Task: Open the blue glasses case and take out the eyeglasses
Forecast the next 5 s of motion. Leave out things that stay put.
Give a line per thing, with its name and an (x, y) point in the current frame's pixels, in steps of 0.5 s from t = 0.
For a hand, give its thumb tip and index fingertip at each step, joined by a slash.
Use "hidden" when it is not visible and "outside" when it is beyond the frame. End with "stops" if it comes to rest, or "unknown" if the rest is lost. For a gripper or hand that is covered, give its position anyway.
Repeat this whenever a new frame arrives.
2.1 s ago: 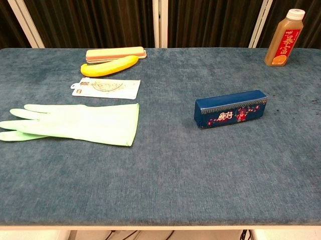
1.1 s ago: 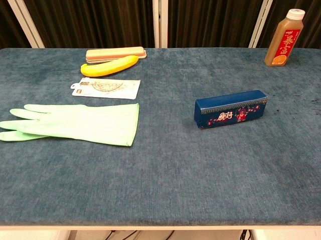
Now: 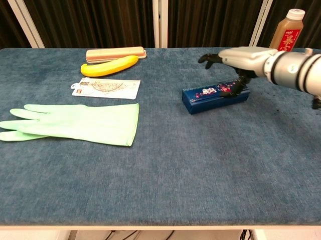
blue glasses case: (216, 97) (215, 96) (215, 96) (216, 96) (221, 95) (229, 99) (228, 98) (222, 93) (220, 94) (220, 94) (213, 96)
wire-frame eyeglasses: hidden hidden hidden hidden hidden hidden hidden (226, 100) (226, 100) (226, 100) (218, 101)
five-fingered robot hand: (221, 94)/(207, 68) (222, 100)/(205, 76) (217, 97)/(204, 79) (216, 95)/(206, 82) (222, 95)/(213, 84) (231, 97)/(222, 88) (224, 93)/(217, 84) (211, 80)/(201, 71) (214, 70)/(202, 55) (262, 77)/(250, 75) (262, 91)/(249, 90)

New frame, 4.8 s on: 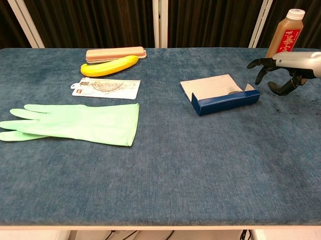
blue glasses case: (220, 94) (203, 97) (187, 100) (188, 100) (216, 99) (239, 101) (246, 106) (224, 104) (205, 100) (211, 108) (214, 111)
wire-frame eyeglasses: (226, 100) (205, 104) (187, 105) hidden hidden (225, 96) (232, 100) (212, 97) (192, 92) (202, 97) (206, 99)
five-fingered robot hand: (269, 83)/(256, 84) (251, 104)/(238, 100) (234, 100)/(222, 113) (165, 105)/(157, 111) (191, 85)/(187, 92) (222, 82)/(216, 81) (234, 96)/(224, 84) (207, 91)/(202, 83) (189, 88)/(187, 80) (205, 91)/(204, 85) (208, 92)/(206, 86)

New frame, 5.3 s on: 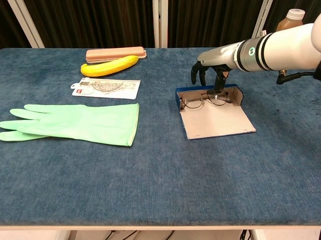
blue glasses case: (214, 111) (213, 110) (214, 110) (210, 99) (207, 99) (206, 101) (207, 103) stops
wire-frame eyeglasses: (206, 99) (205, 98) (206, 98) (201, 86) (203, 95) (208, 106) (210, 108) (210, 108) (210, 108) (201, 113) (177, 136)
five-fingered robot hand: (207, 92)/(204, 86) (206, 89)/(203, 86) (205, 90)/(204, 86) (202, 78)/(201, 74) (199, 77)/(200, 73) (198, 81)/(198, 74) (202, 89)/(194, 71) (215, 102)/(206, 95) (214, 107)/(210, 106) (202, 111)/(200, 111) (185, 130)/(175, 123)

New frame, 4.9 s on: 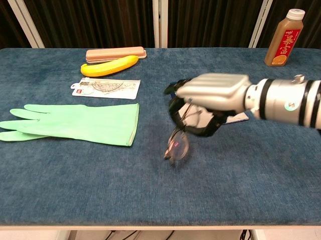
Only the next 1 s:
wire-frame eyeglasses: (183, 130) (160, 151) (159, 152)
five-fingered robot hand: (185, 128)/(182, 128) (185, 134)/(156, 108) outside

